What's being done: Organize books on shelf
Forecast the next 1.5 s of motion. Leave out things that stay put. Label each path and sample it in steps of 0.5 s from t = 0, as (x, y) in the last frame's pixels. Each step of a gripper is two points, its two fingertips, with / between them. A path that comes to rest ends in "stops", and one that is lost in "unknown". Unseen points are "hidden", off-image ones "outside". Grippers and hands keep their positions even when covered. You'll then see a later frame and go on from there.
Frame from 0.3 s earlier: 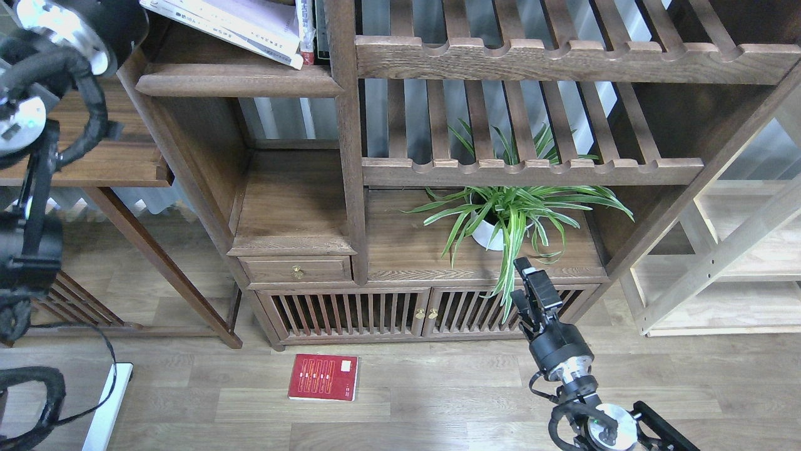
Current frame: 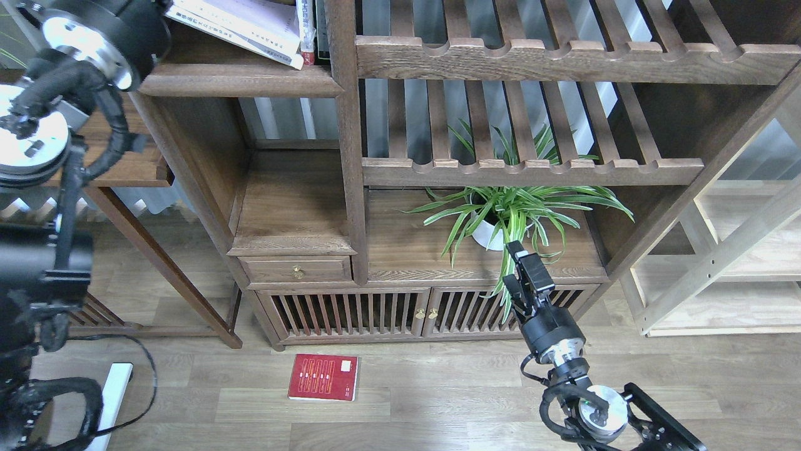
robot's left gripper: outside outside/(320, 23) (319, 117)/(365, 180) (315, 162)/(363, 212)
robot's right gripper: (534, 257)/(486, 272) (530, 243)/(481, 255) (534, 224)/(484, 236) (556, 196)/(504, 213)

